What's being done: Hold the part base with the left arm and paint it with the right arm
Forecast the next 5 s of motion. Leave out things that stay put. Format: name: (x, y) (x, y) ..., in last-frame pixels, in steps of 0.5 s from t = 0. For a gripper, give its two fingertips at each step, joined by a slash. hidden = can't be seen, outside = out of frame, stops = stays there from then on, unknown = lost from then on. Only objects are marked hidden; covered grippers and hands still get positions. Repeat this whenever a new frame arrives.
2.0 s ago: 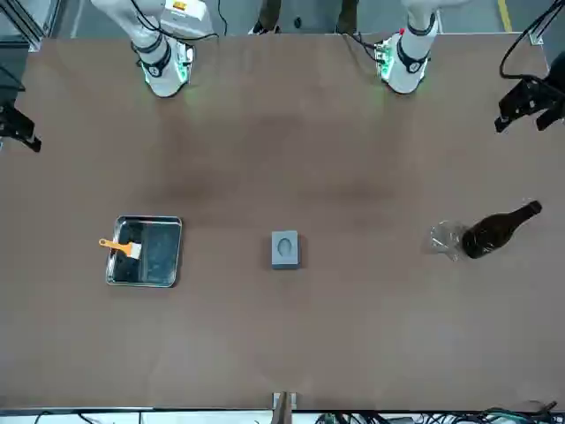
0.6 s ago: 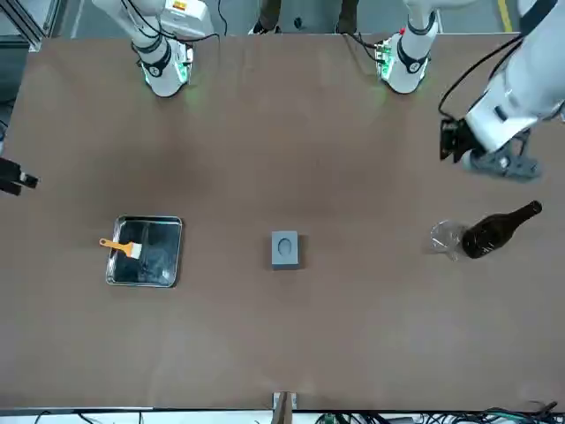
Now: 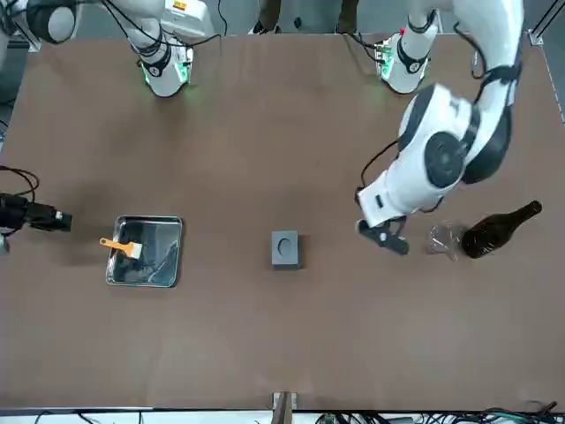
orange-handled paintbrush: (124, 248) (124, 248) (124, 248) (124, 248) (124, 248) (124, 248) (124, 248) (120, 247) (111, 250) (112, 255) (123, 253)
left gripper: (72, 216)/(70, 230) (85, 233)/(86, 242) (95, 235)/(98, 245) (101, 237)/(103, 246) (107, 239)/(109, 246) (109, 240)/(110, 246) (109, 241)/(109, 245) (104, 240)/(105, 245) (92, 243)/(93, 247) (101, 251)/(102, 254) (118, 250)/(119, 255)
right gripper: (358, 205)/(367, 217) (325, 226)/(332, 242) (313, 231)/(318, 250) (304, 233)/(307, 253) (294, 236)/(296, 256) (292, 239)/(294, 257) stops

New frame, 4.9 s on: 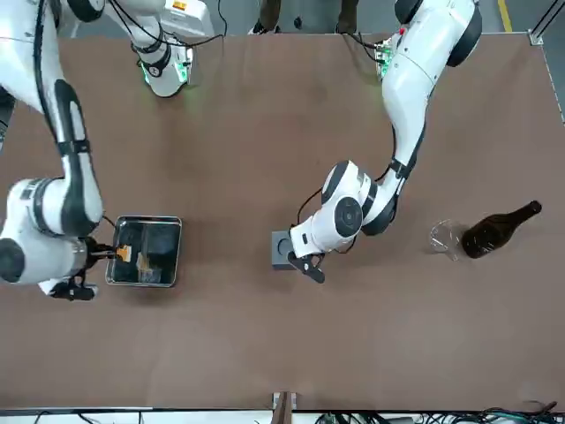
orange-handled paintbrush: (119, 253) (137, 253) (159, 252) (164, 250) (144, 253) (125, 256) (105, 260) (129, 270) (156, 290) (194, 293) (218, 285)
left gripper: (115, 250)/(116, 254) (132, 251)/(132, 255) (153, 250)/(154, 254) (159, 246)/(160, 251) (139, 249)/(139, 253) (119, 251)/(119, 255) (99, 253)/(98, 257) (114, 262)/(114, 267) (136, 281)/(135, 286) (175, 286)/(174, 290) (198, 279)/(197, 284)

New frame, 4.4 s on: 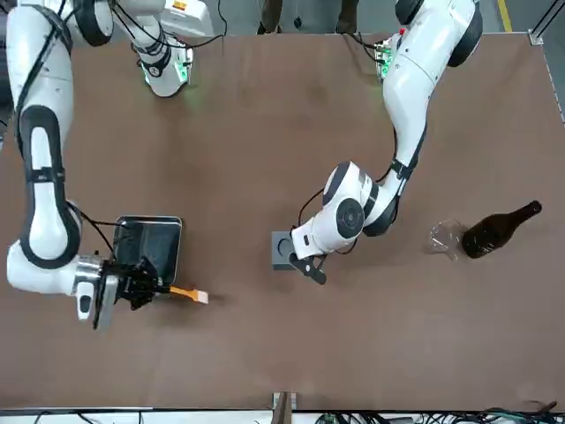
orange-handled paintbrush: (189, 294) (213, 286) (237, 279) (261, 271) (257, 258) (259, 245) (259, 235) (259, 234) (258, 244) (255, 260) (252, 273)
left gripper: (170, 287)/(169, 291) (193, 281)/(192, 285) (216, 274)/(215, 279) (238, 268)/(238, 272) (240, 254)/(240, 259) (242, 242)/(242, 246) (241, 234)/(241, 238) (242, 233)/(242, 237) (241, 242)/(241, 246) (237, 256)/(236, 261) (234, 268)/(233, 272)

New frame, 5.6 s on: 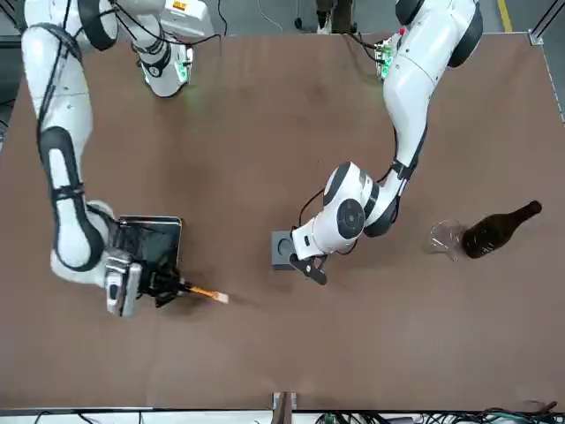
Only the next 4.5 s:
orange-handled paintbrush: (208, 294) (142, 254) (118, 244) (124, 240) (121, 249) stops
left gripper: (192, 286)/(191, 291) (122, 247)/(121, 252) (99, 235)/(98, 239) (108, 233)/(108, 238) (104, 243)/(104, 247) (104, 246)/(104, 250) (91, 240)/(90, 247) (55, 251)/(53, 256) (59, 228)/(57, 235) (63, 209)/(61, 217)
right gripper: (292, 240)/(294, 257) (292, 240)/(294, 257) (297, 239)/(300, 257) (373, 239)/(386, 246) (445, 206)/(481, 212) (506, 176)/(547, 175) (516, 141)/(560, 140) (516, 129)/(560, 125) (514, 135)/(557, 132) (512, 140)/(554, 137)

